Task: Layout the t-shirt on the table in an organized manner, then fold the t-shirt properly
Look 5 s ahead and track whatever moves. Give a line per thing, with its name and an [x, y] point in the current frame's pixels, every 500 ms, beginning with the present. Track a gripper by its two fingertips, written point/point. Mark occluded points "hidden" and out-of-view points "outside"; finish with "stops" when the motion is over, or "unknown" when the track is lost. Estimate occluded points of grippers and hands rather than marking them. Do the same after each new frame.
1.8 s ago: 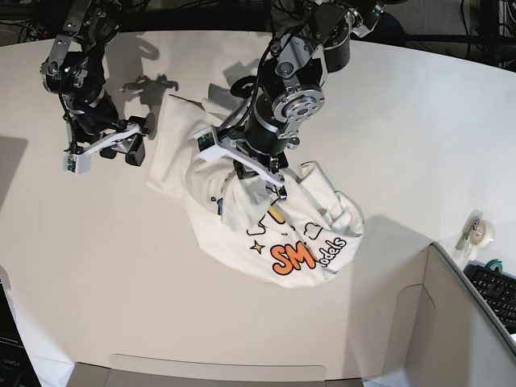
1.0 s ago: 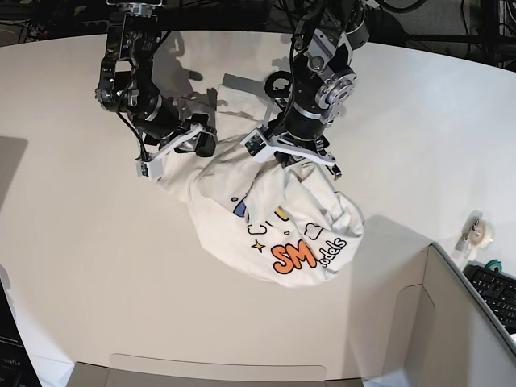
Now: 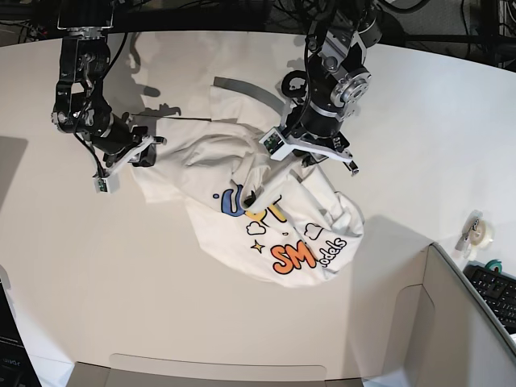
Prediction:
white printed t-shirt: [250, 187] [233, 182] [216, 178] [210, 176] stops
robot's left gripper: [306, 162]/[299, 154] [299, 147]/[294, 141] [299, 140]/[293, 132] [304, 140]/[298, 132] [305, 130]/[299, 122] [305, 130]/[299, 122] [305, 130]/[299, 122] [308, 129]/[302, 121] [308, 129]/[303, 121] [309, 126]/[303, 118] [314, 126]/[307, 117]
robot's right gripper: [151, 149]/[145, 149] [98, 154]/[92, 152] [100, 172]/[92, 170] [171, 120]/[163, 111] [124, 110]/[123, 101] [134, 91]/[134, 82] [142, 95]/[143, 87] [133, 94]/[134, 85] [155, 109]/[155, 99] [160, 113]/[161, 103] [139, 120]/[139, 119]

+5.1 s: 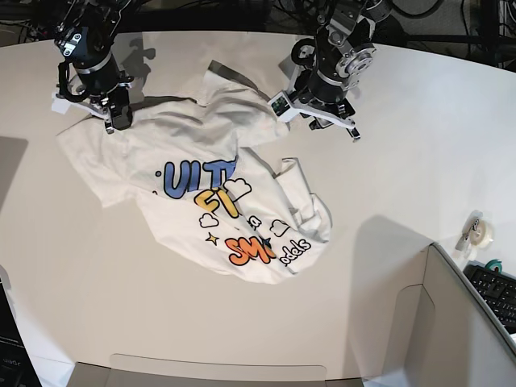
white printed t-shirt: [209, 176] [211, 178] [214, 185] [214, 185] [214, 184] [213, 183] [208, 184] [204, 183] [203, 183] [204, 186] [205, 188]
robot's left gripper: [313, 127]/[305, 116] [293, 106]/[284, 95] [254, 104]/[243, 92] [241, 105]/[227, 91] [247, 94]/[225, 75] [236, 93]/[216, 76] [235, 110]/[216, 94] [217, 116]/[200, 98] [203, 109]/[187, 90] [203, 122]/[186, 104] [212, 130]/[211, 129]
robot's right gripper: [135, 124]/[135, 123] [105, 147]/[105, 146] [89, 185]/[89, 184] [91, 174]/[90, 173] [93, 166]/[93, 165] [94, 158]/[94, 158] [81, 162]/[80, 162] [73, 162]/[73, 161] [73, 160]/[73, 160] [75, 156]/[75, 156] [76, 156]/[75, 156]

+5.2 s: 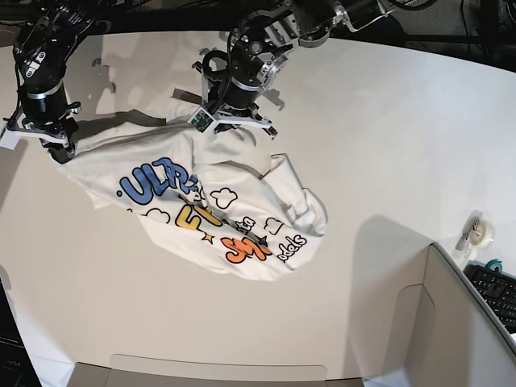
white printed t-shirt: [206, 188] [216, 199] [218, 200] [218, 200] [218, 200] [218, 200] [218, 200] [218, 200] [218, 200] [218, 200] [228, 203]
robot's left gripper: [215, 132]/[214, 131] [229, 143]/[228, 142] [314, 182]/[313, 181] [258, 153]/[231, 142] [240, 170]/[216, 157] [232, 168]/[210, 154] [233, 181]/[213, 167] [235, 180]/[213, 166] [242, 191]/[221, 177] [246, 193]/[227, 180] [259, 209]/[258, 208]
robot's right gripper: [75, 157]/[75, 156] [75, 199]/[75, 198] [170, 307]/[168, 306] [158, 305]/[157, 305] [164, 306]/[163, 305] stops

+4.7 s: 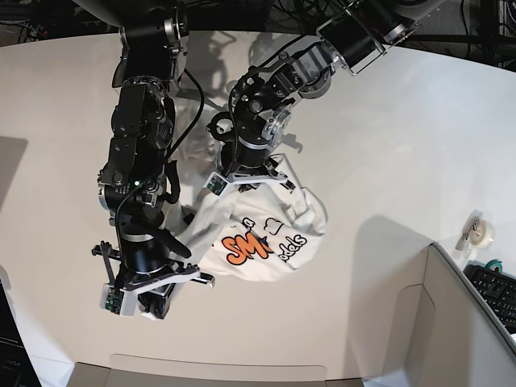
white printed t-shirt: [218, 200] [235, 206] [276, 217] [318, 257] [363, 303] [403, 330] [417, 320] [430, 310] [429, 310] [395, 299] [367, 273]
robot's left gripper: [238, 188]/[234, 185] [300, 214]/[299, 213] [370, 208]/[369, 208] [450, 230]/[449, 230] [514, 273]/[514, 273] outside outside outside outside outside [490, 303]/[488, 303]
robot's right gripper: [170, 304]/[168, 303] [168, 313]/[166, 313] [228, 329]/[226, 329] [275, 372]/[273, 372] outside outside outside outside outside outside [226, 359]/[225, 359]

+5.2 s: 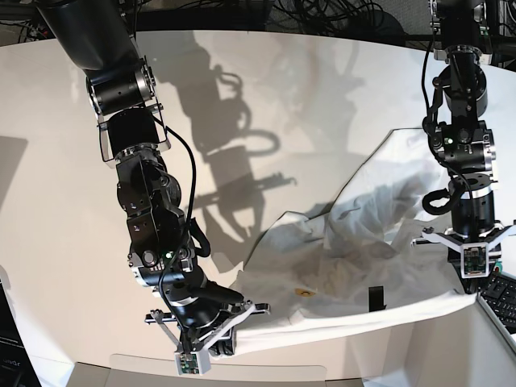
white printed t-shirt: [356, 260] [401, 284] [419, 297] [394, 292] [368, 288] [343, 284] [313, 226] [282, 196] [276, 192] [267, 185] [251, 183]
robot's left gripper: [482, 293]/[480, 293] outside outside outside outside [422, 277]/[420, 277] [243, 165]/[242, 164] [171, 115]/[170, 115] [165, 108]/[164, 107] [159, 101]/[158, 100] [164, 107]/[152, 93]
robot's right gripper: [226, 338]/[225, 338] outside outside outside outside outside [203, 363]/[202, 364] [160, 315]/[158, 316] [106, 265]/[105, 265] [93, 243]/[92, 243] [83, 236]/[74, 242]

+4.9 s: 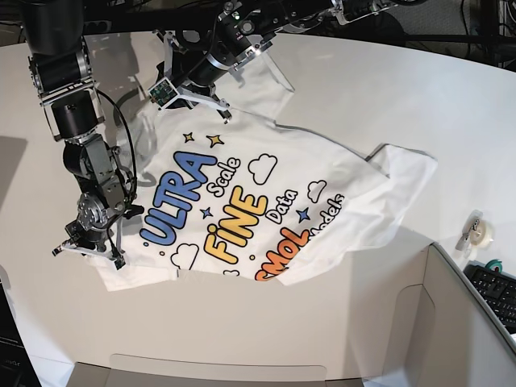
white printed t-shirt: [252, 184] [247, 182] [244, 181] [241, 181] [237, 180] [231, 178] [221, 174] stops
robot's left gripper: [161, 104]/[155, 97] [159, 115]/[143, 96] [254, 160]/[245, 154] [389, 191]/[389, 191] [430, 189]/[430, 189] [434, 183]/[433, 183] [427, 174]/[426, 174] [422, 173]/[421, 173] [358, 151]/[357, 151] [363, 143]/[363, 143] [361, 153]/[361, 153]
robot's right gripper: [81, 238]/[78, 239] [82, 264]/[65, 270] [136, 201]/[119, 205] [203, 129]/[202, 129] [203, 95]/[202, 95] [148, 94]/[147, 94] [85, 99]/[84, 99] [63, 107]/[62, 107] [103, 81]/[103, 81] [68, 91]/[67, 91] [62, 102]/[61, 102]

